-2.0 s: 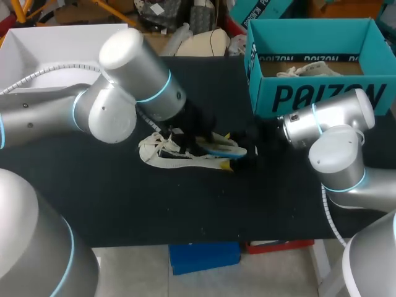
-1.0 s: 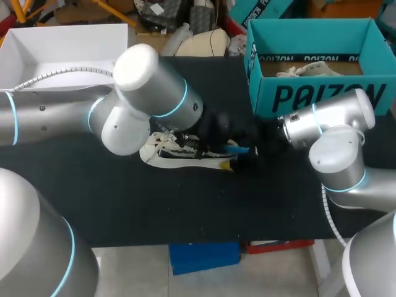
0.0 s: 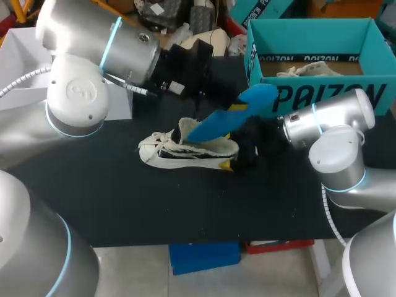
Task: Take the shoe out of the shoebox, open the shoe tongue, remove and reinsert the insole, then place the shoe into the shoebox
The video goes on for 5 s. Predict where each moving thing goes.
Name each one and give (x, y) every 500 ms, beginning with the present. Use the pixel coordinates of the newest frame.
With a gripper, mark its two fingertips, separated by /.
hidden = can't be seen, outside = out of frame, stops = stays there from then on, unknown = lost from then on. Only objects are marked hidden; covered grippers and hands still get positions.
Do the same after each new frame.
blue and white insole: (231, 115) (230, 107) (229, 103) (229, 100) (231, 95) (235, 90) stops
robot's left gripper: (247, 103)/(247, 105) (241, 92)/(241, 93) (234, 89)/(234, 90) (227, 74)/(227, 75) (234, 69)/(233, 70) (235, 63)/(234, 64) stops
robot's right gripper: (219, 166)/(220, 146) (219, 166)/(220, 146) (219, 166)/(220, 146) (219, 166)/(220, 146) (219, 166)/(220, 146) (219, 166)/(220, 146) (222, 165)/(221, 143) (223, 156)/(223, 136) (221, 159)/(223, 138) (219, 158)/(221, 137) (216, 159)/(217, 138)

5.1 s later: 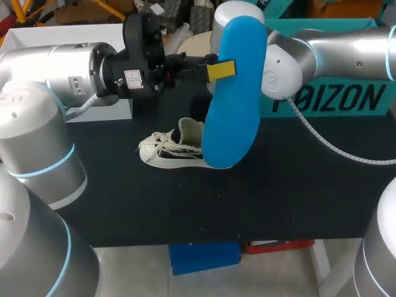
robot's right gripper: (216, 158)/(217, 137) (217, 157)/(218, 133) (221, 158)/(223, 133) (220, 161)/(219, 137) (219, 168)/(219, 144) (224, 170)/(224, 147) (234, 159)/(235, 137) (224, 141)/(223, 120) (209, 135)/(208, 114) (200, 144)/(200, 123) (198, 147)/(199, 136)

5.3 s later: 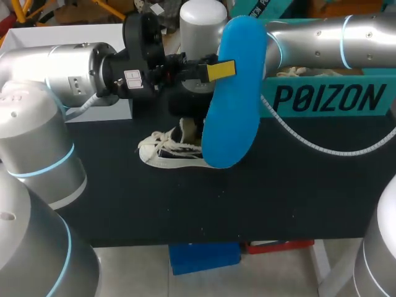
black and white canvas sneaker: (187, 149) (187, 148) (194, 135) (215, 121) (220, 114) (213, 124) (209, 133) (209, 136) stops
robot's right gripper: (199, 143)/(199, 141) (199, 142)/(199, 142) (207, 131)/(207, 131) (231, 120)/(232, 120) (233, 119)/(233, 119) (227, 129)/(227, 129) (222, 141)/(222, 141) (206, 135)/(226, 136) (204, 120)/(235, 124) (211, 116)/(238, 126) (220, 102)/(240, 119)

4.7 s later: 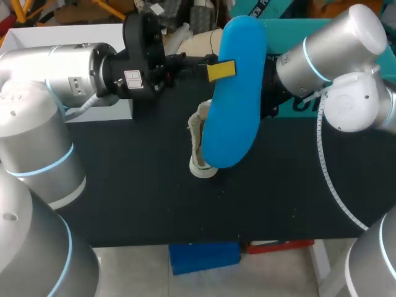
blue and white insole: (235, 93) (235, 93) (236, 92) (238, 100) (240, 118) (241, 128) (241, 139) (241, 149) (231, 157) (218, 164) (213, 166)
robot's left gripper: (234, 65)/(234, 65) (234, 65)/(234, 65) (234, 64)/(234, 65) (238, 77)/(237, 79) (238, 106)/(238, 108) (240, 110)/(240, 111) (238, 145)/(237, 148) (239, 150)/(239, 152) (231, 177)/(231, 179) (215, 184)/(215, 185) (217, 188)/(217, 190)
robot's right gripper: (216, 108)/(240, 122) (222, 98)/(238, 117) (230, 95)/(237, 117) (233, 96)/(233, 117) stops

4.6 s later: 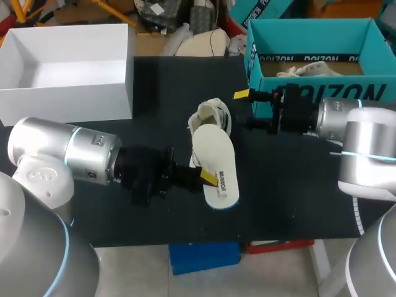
blue and white insole: (215, 165) (212, 166) (209, 167) (208, 156) (213, 135) (219, 124) (221, 122) stops
robot's left gripper: (216, 183)/(216, 185) (216, 195)/(216, 196) (209, 199)/(209, 199) (210, 180)/(210, 181) (215, 156)/(215, 157) (221, 141)/(221, 142) stops
robot's right gripper: (234, 97)/(233, 118) (233, 97)/(233, 118) (233, 97)/(233, 118) (233, 97)/(233, 118) (233, 97)/(233, 118) (233, 97)/(233, 118) (233, 97)/(233, 118) (228, 101)/(229, 121) (224, 108)/(224, 123) (221, 114)/(222, 124) (224, 112)/(225, 121)

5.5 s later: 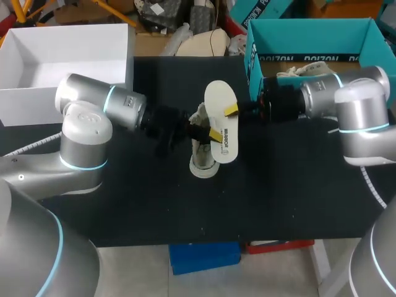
robot's left gripper: (221, 140)/(221, 141) (221, 141)/(221, 141) (208, 132)/(198, 139) (216, 126)/(192, 134) (222, 125)/(192, 131) (236, 127)/(202, 134) (242, 131)/(208, 133) (242, 115)/(208, 115) (240, 92)/(208, 93) (236, 76)/(205, 77) (237, 87)/(205, 88)

